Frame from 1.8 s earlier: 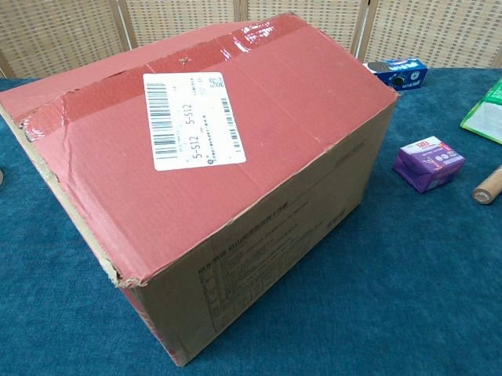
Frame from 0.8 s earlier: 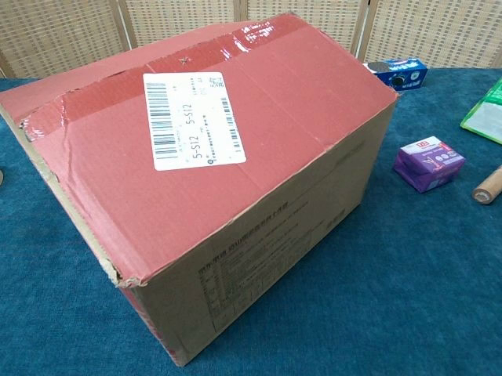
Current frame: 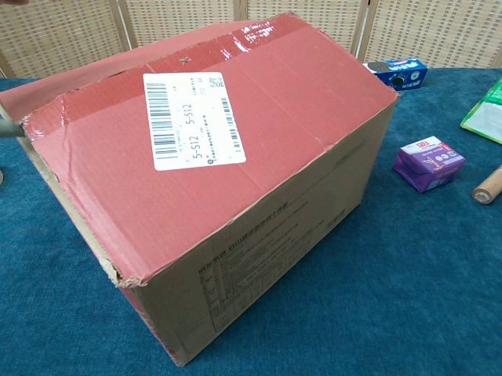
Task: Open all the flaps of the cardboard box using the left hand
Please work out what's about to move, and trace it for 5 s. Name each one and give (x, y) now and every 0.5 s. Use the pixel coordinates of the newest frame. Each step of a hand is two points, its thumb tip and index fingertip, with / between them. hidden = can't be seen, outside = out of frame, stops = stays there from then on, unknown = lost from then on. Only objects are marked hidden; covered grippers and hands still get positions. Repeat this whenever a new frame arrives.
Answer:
red and brown cardboard box: (204, 172) (199, 161) (198, 159) (199, 164) (200, 167) (200, 167) (200, 164) (200, 158) (202, 154) (205, 154) (209, 154)
five-fingered robot hand: (31, 129)/(31, 0) outside outside outside (93, 51)/(106, 0) (143, 61)/(158, 0) (203, 42)/(218, 0) (224, 12)/(239, 0) outside outside outside

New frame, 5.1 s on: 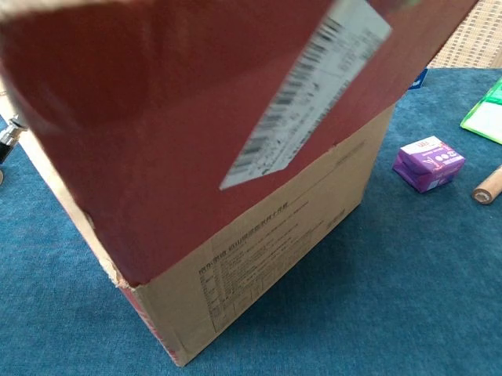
red and brown cardboard box: (209, 154) (225, 179) (228, 189) (226, 188) (226, 188) (226, 188) (226, 187) (229, 180) (233, 176) (230, 184) (226, 187)
five-fingered robot hand: outside (274, 96)/(312, 2) (219, 100)/(262, 3) (144, 97)/(186, 3) (148, 92)/(186, 1) (176, 90)/(212, 0) (197, 68)/(230, 0) outside outside outside outside

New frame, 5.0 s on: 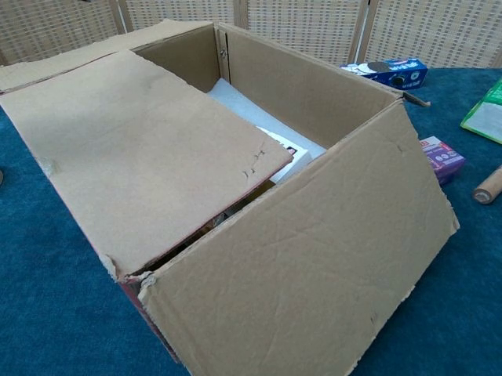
red and brown cardboard box: (226, 187) (226, 187) (226, 187) (226, 187) (226, 187) (219, 186) (214, 184) (209, 180) stops
five-fingered robot hand: outside (180, 63)/(194, 42) (215, 61)/(200, 45) (243, 71)/(211, 69) (237, 88)/(198, 85) (213, 82)/(176, 75) (198, 57)/(158, 52) (160, 17)/(126, 17) outside outside outside

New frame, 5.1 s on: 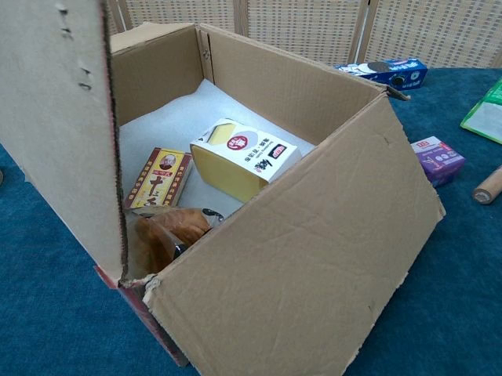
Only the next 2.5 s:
red and brown cardboard box: (208, 179) (210, 185) (206, 190) (199, 197) stops

